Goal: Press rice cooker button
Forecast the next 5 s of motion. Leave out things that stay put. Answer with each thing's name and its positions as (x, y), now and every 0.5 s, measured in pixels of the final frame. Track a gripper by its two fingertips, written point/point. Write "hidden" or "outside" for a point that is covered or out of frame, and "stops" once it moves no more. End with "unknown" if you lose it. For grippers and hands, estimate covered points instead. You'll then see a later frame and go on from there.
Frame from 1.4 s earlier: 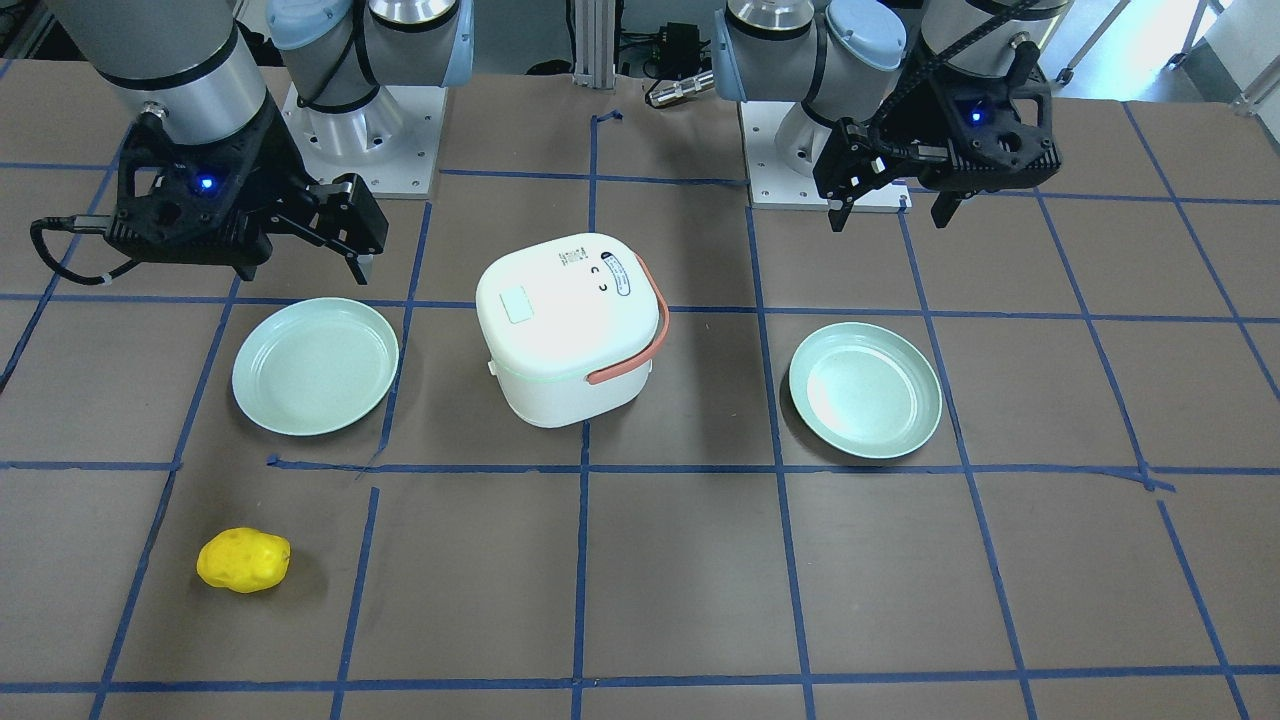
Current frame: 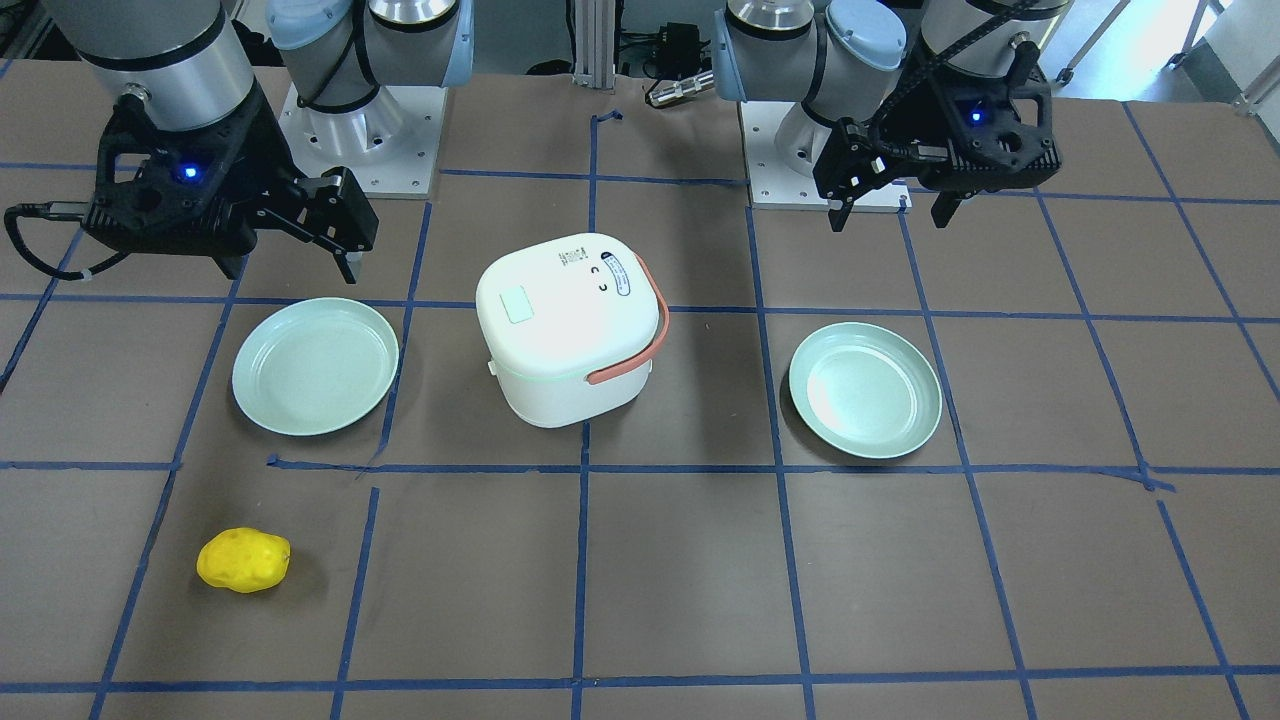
robot's right gripper: (350, 275)/(241, 270) (355, 276)/(248, 270) (359, 276)/(261, 271) (369, 274)/(323, 274) (418, 266)/(418, 266) (469, 265)/(469, 265) (496, 279)/(496, 279) (510, 289)/(510, 289) stops

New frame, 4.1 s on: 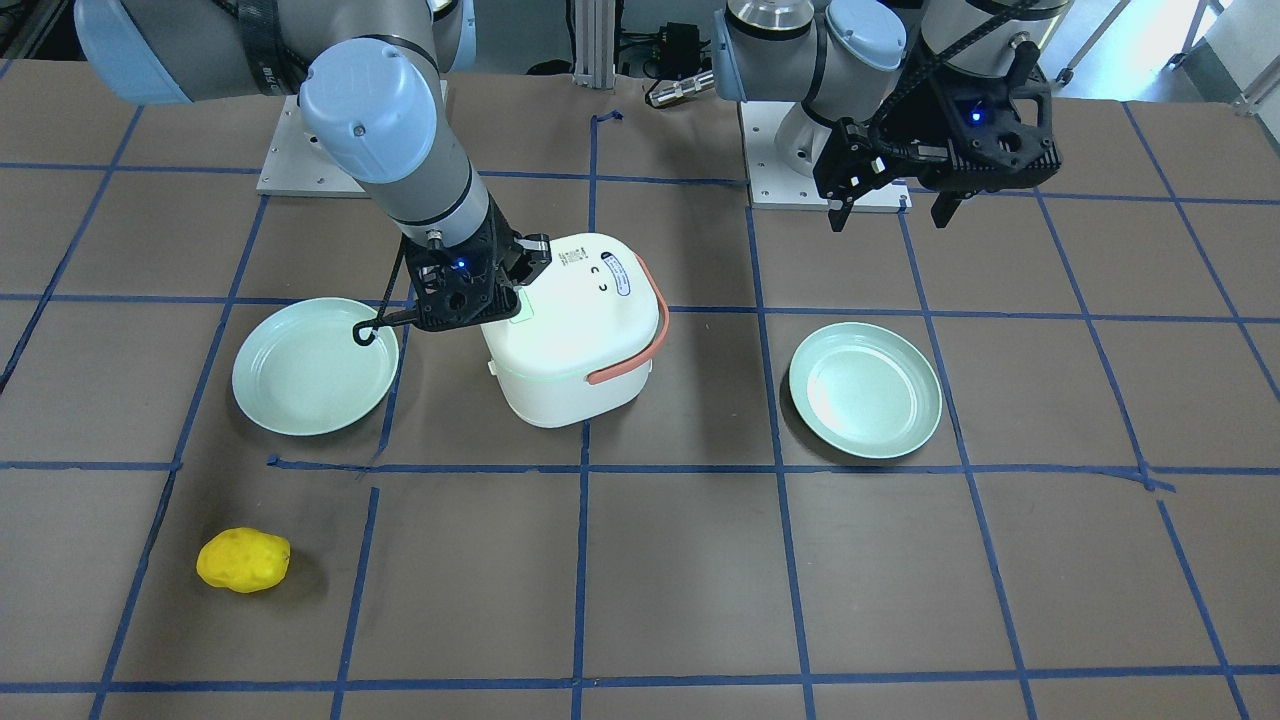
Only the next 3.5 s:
robot's right gripper: (511, 296)/(511, 296) (512, 298)/(512, 298) (513, 297)/(513, 297) (513, 283)/(494, 283) (457, 296)/(362, 289) (390, 308)/(288, 304) (371, 297)/(266, 293) (369, 284)/(264, 280)

